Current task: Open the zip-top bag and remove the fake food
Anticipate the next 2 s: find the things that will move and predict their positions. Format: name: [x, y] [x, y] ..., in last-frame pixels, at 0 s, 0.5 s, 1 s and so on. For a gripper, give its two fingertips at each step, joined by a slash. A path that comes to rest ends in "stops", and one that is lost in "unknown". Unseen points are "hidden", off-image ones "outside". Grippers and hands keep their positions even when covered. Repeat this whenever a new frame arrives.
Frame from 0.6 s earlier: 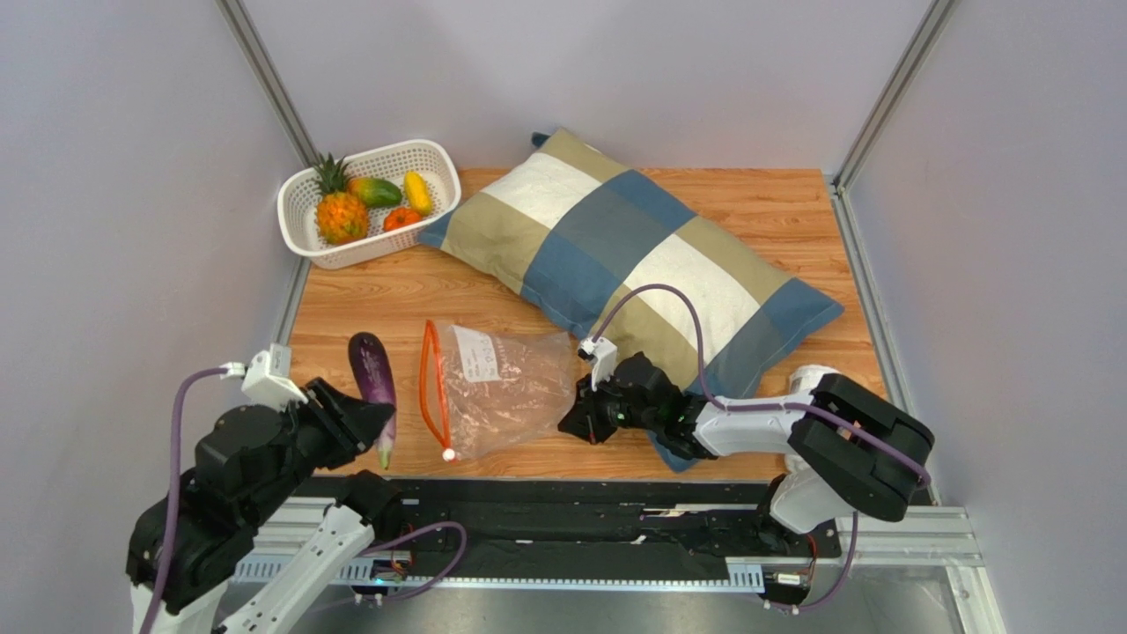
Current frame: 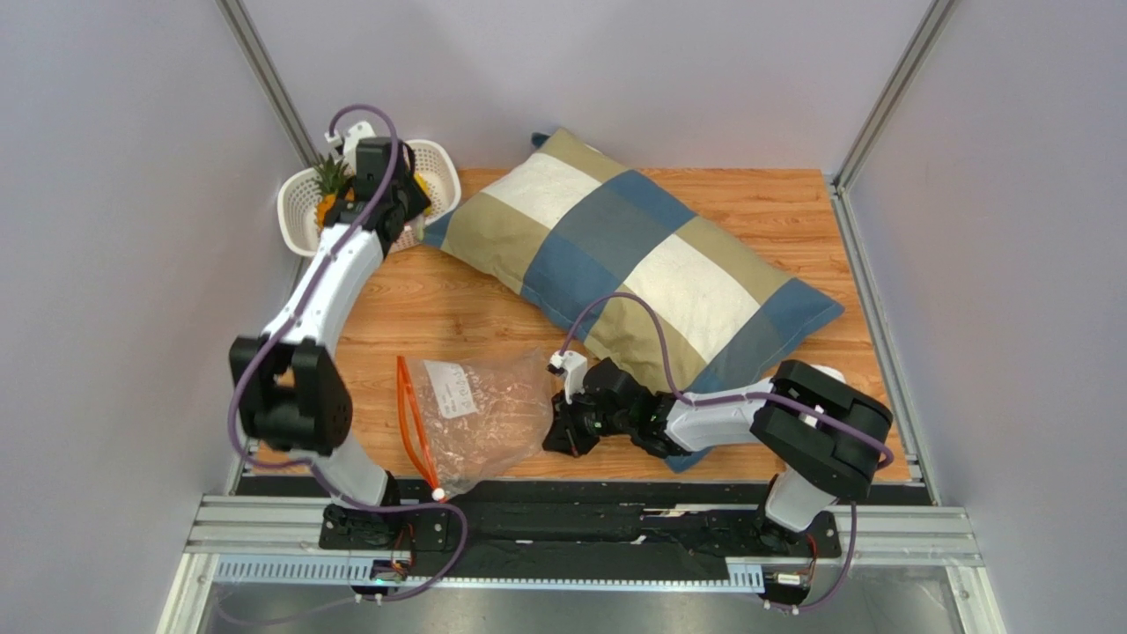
clear zip-top bag with orange zipper: [475, 417] [465, 412] [461, 381] [448, 366] [446, 365]
robot's left gripper: [400, 205]/[414, 196] [385, 167]/[395, 157] [385, 205]/[409, 179] [381, 242]/[418, 217] [476, 361]/[513, 373]
robot's right gripper: [543, 444]/[543, 444] [536, 442]/[537, 442] [527, 415]/[530, 414] [494, 397]/[531, 385] [574, 372]/[623, 361]

